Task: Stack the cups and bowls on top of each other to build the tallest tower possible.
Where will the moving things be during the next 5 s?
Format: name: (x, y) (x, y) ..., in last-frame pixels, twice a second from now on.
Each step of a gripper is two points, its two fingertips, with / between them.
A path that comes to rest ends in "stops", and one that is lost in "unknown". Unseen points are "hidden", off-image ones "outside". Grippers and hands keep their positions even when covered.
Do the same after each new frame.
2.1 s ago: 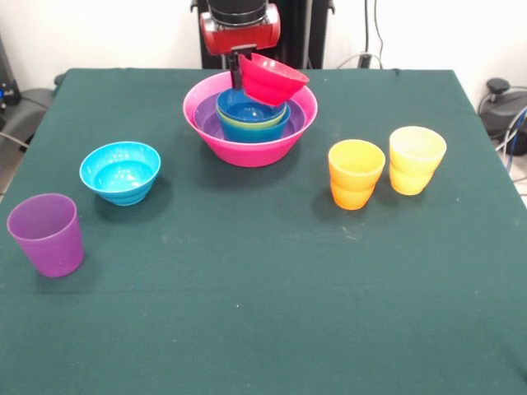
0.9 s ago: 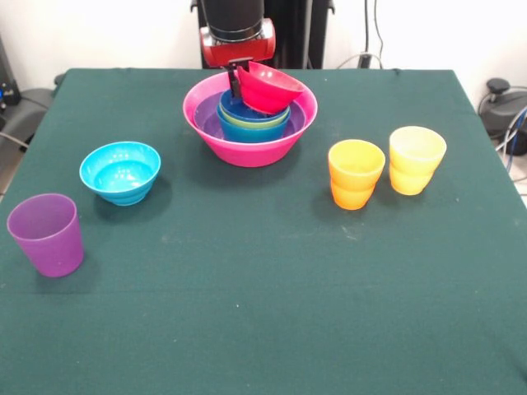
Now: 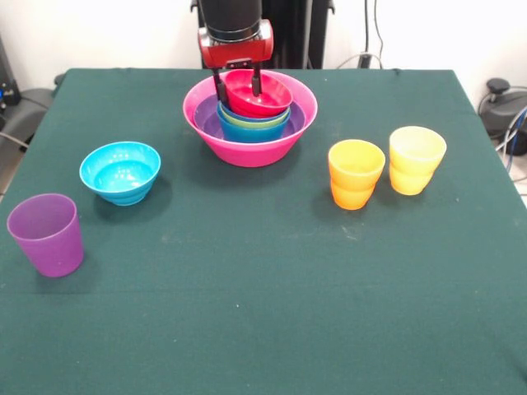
gripper: (256, 96)/(231, 100) (257, 98)/(232, 101) (237, 90)/(209, 92) (200, 64)/(169, 63) (197, 61)/(166, 60) (212, 73)/(182, 73) (222, 91)/(194, 93) (182, 83)/(155, 83) (152, 44)/(123, 43) (174, 68)/(146, 69) (196, 94)/(169, 96)

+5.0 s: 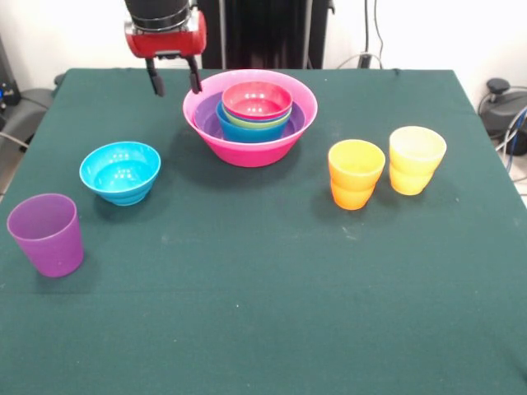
gripper: (195, 93)/(168, 94) (186, 99)/(160, 100) (142, 55)/(115, 54) (134, 51)/(107, 50) (142, 86)/(116, 85) (164, 118)/(138, 119) (168, 117)/(142, 118) (168, 115)/(140, 115) (155, 134)/(126, 134) (155, 151)/(126, 150) (164, 158)/(135, 158)

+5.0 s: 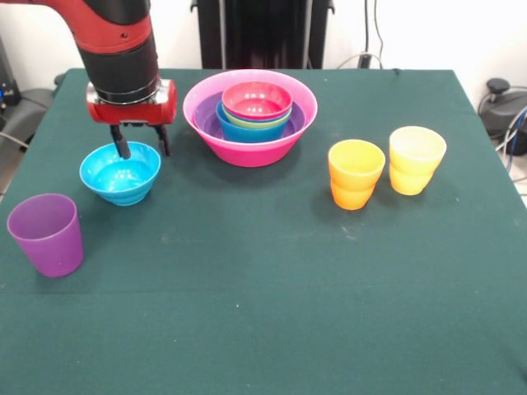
light blue bowl: (121, 173) (121, 173) (121, 173) (121, 173) (128, 161) (123, 162) (92, 169) (92, 169) (92, 169) (86, 162) (79, 130)
gripper: (163, 158)/(134, 158) (172, 161)/(143, 162) (179, 164)/(152, 165) (179, 168)/(152, 169) (172, 174)/(146, 174) (169, 176)/(145, 176) (129, 176)/(129, 176) (129, 178)/(129, 178) (130, 177)/(130, 177) (125, 171)/(125, 171) (120, 144)/(120, 144)

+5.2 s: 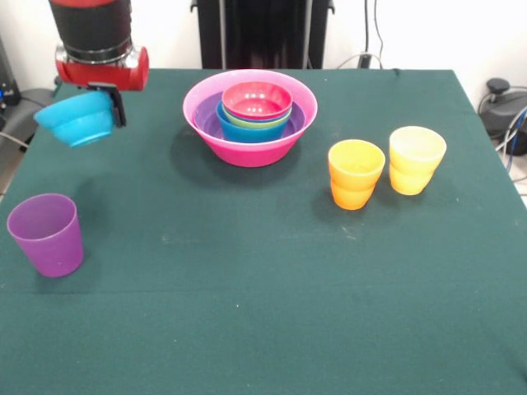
light blue bowl: (77, 118) (85, 100) (100, 81) (111, 58) (116, 41) (128, 37) (145, 33) (163, 29) (179, 27) (189, 30) (196, 33)
gripper: (118, 127)/(118, 127) (126, 110)/(126, 110) (140, 93)/(140, 93) (150, 69)/(150, 69) (155, 50)/(155, 50) (165, 46)/(165, 46) (184, 42)/(184, 42) (201, 37)/(201, 37) (216, 33)/(216, 33) (225, 39)/(225, 39) (230, 43)/(230, 43)

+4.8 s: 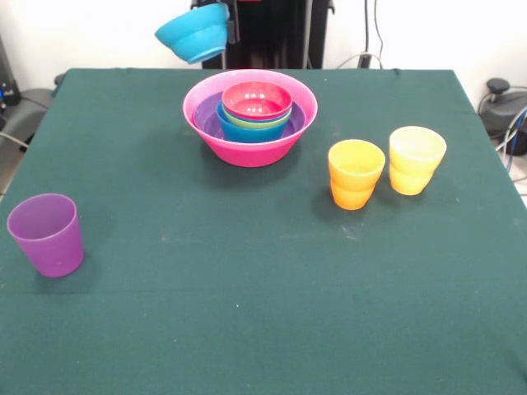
small red bowl: (257, 103) (257, 103) (257, 103) (257, 103) (257, 103) (257, 103) (257, 103) (257, 103) (256, 102) (249, 96) (248, 88)
light blue bowl: (194, 33) (202, 33) (222, 34) (238, 35) (240, 42) (240, 57) (238, 52) (237, 52) (232, 57) (237, 69) (241, 75)
dark blue bowl: (257, 107) (257, 107) (257, 107) (257, 107) (257, 107) (257, 107) (257, 107) (257, 107) (256, 106) (249, 101) (249, 94)
green bowl: (257, 112) (257, 112) (257, 112) (257, 112) (257, 112) (257, 112) (257, 112) (257, 112) (256, 112) (249, 108) (249, 100)
gripper: (230, 43)/(230, 43) (236, 44)/(236, 44) (259, 45)/(259, 45) (273, 47)/(273, 47) (273, 55)/(273, 55) (273, 70)/(273, 70) (271, 63)/(271, 63) (269, 64)/(269, 64) (262, 70)/(262, 70) (267, 81)/(267, 81) (269, 86)/(269, 86)

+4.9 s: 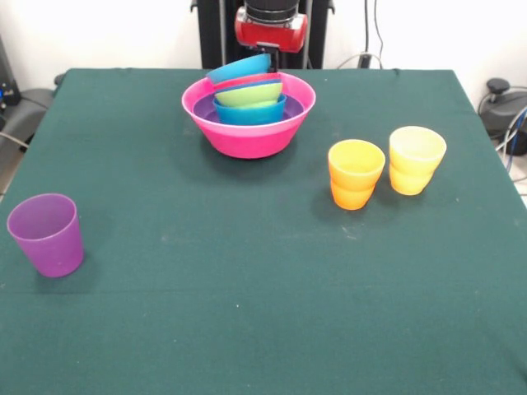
small red bowl: (247, 87) (252, 92) (260, 98) stops
light blue bowl: (240, 75) (243, 76) (249, 78) (249, 79) (247, 77) (237, 71) (259, 94) stops
dark blue bowl: (248, 93) (252, 97) (260, 103) stops
green bowl: (249, 99) (252, 103) (260, 109) stops
gripper: (269, 86)/(269, 86) (272, 87)/(265, 86) (280, 88)/(256, 85) (279, 88)/(256, 84) (278, 83)/(253, 79) (257, 54)/(231, 49) (253, 45)/(227, 40) (259, 43)/(232, 39) (265, 44)/(238, 40) (265, 50)/(237, 45) (256, 64)/(228, 60)

